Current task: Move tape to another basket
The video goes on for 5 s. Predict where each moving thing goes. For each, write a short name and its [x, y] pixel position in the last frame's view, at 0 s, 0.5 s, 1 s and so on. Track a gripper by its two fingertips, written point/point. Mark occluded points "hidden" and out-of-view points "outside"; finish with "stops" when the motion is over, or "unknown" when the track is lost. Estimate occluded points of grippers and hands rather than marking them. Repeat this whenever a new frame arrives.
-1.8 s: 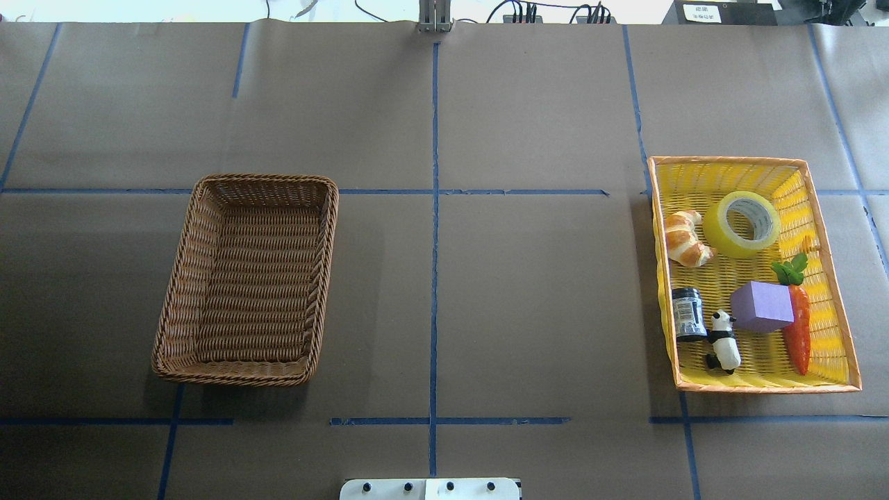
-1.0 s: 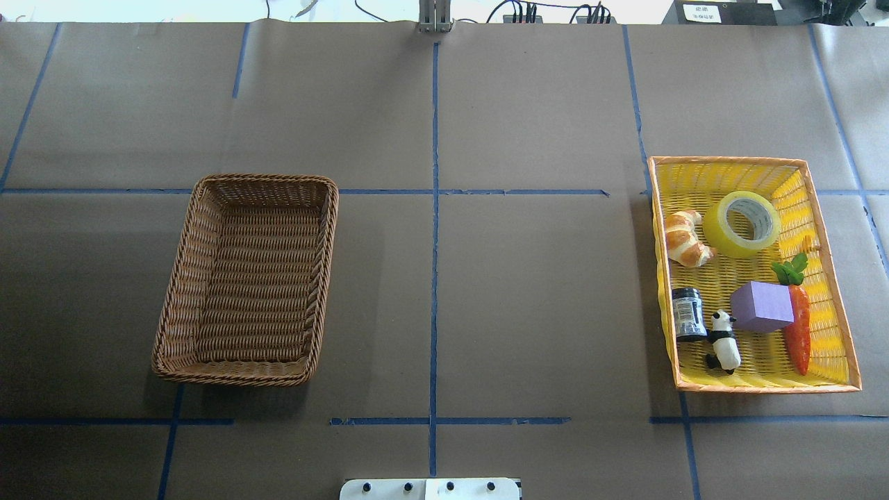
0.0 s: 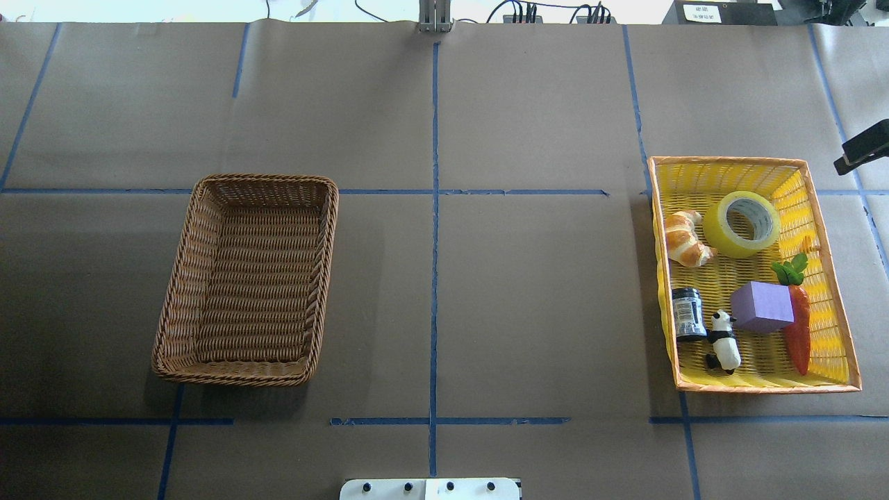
yellow tape roll: [742, 224] [742, 224] [742, 224] [742, 224] [742, 224] [739, 225] [751, 209] [757, 173] [739, 136] [712, 107] [693, 104]
robot's right gripper: [838, 170]/outside [773, 183]/[823, 176] [752, 205]/[798, 198] [739, 219]/[785, 210] [740, 224]/[776, 217] [751, 225]/[760, 223] [762, 212]/[772, 210] [782, 179]/[791, 179] [750, 137]/[759, 138] [717, 116]/[724, 119] [704, 115]/[710, 119]

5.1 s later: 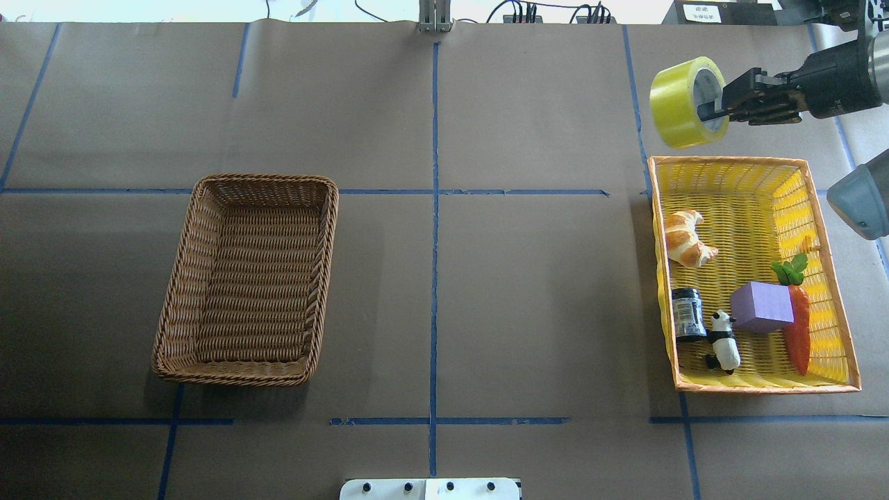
yellow tape roll: [689, 103] [626, 107] [569, 136] [512, 165] [440, 173] [434, 185] [450, 207] [446, 205] [447, 192] [445, 192] [425, 203]
robot's left gripper: outside outside [86, 128]/[112, 124] [243, 135]/[266, 115] [407, 193]/[410, 129] [415, 188]/[405, 106] [393, 142]/[373, 43] [390, 152]/[372, 56] [409, 189]/[397, 100] [429, 201]/[413, 102] [438, 180]/[424, 99]
robot's right gripper: [697, 115]/[703, 119] [627, 121]/[634, 126] [548, 155]/[553, 161] [511, 180]/[517, 185] [445, 185]/[451, 190] [439, 203]/[444, 207] [448, 217]/[453, 220] [446, 213]/[450, 218] [447, 203]/[451, 208] [440, 205]/[445, 210] [426, 213]/[431, 218]

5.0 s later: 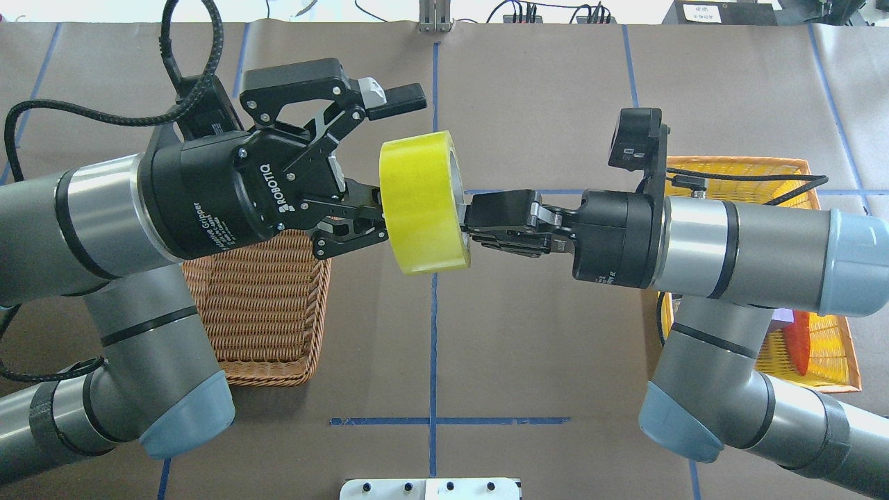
yellow tape roll: [425, 203] [423, 204] [422, 200] [422, 196] [418, 190] [407, 176] [382, 158] [327, 192] [292, 212] [257, 234] [253, 261]
robot's left gripper: [436, 183]/[420, 95] [443, 165]/[434, 114] [444, 161]/[437, 119] [441, 152]/[437, 130] [434, 145]/[430, 123] [422, 131]/[417, 109] [397, 125]/[399, 108] [357, 167]/[366, 158] [306, 206]/[318, 202] [287, 240]/[298, 238] [274, 257]/[287, 257]
robot's right gripper: [427, 213]/[432, 218] [420, 221]/[425, 226] [417, 219]/[429, 231] [425, 209]/[446, 234] [454, 199]/[473, 223] [534, 152]/[552, 185] [616, 94]/[652, 133] [663, 104]/[714, 122] [702, 144]/[759, 139] [732, 147]/[789, 138] [737, 145]/[795, 136]

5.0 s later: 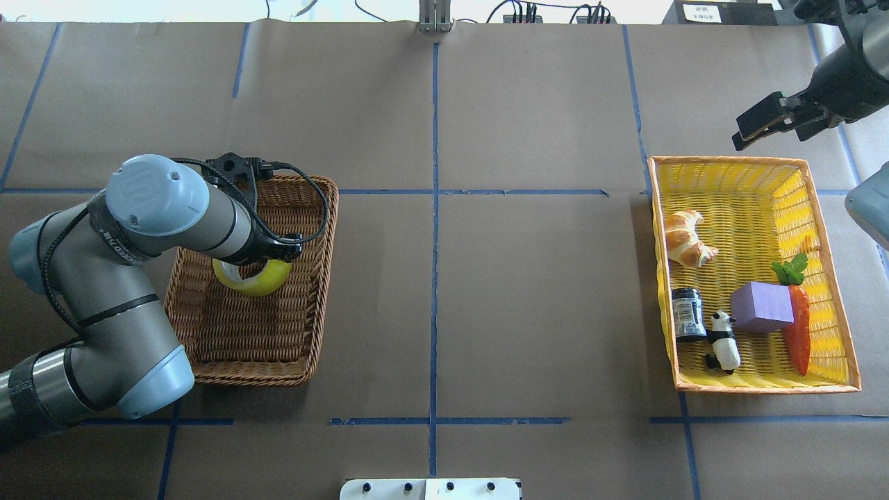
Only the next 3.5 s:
robot's left gripper: [276, 257]/[288, 256] [240, 249]/[281, 255] [120, 164]/[175, 186] outside outside outside outside outside
robot's right gripper: [736, 145]/[795, 136] [740, 143]/[799, 134] [797, 133]/[853, 119] outside outside outside outside outside

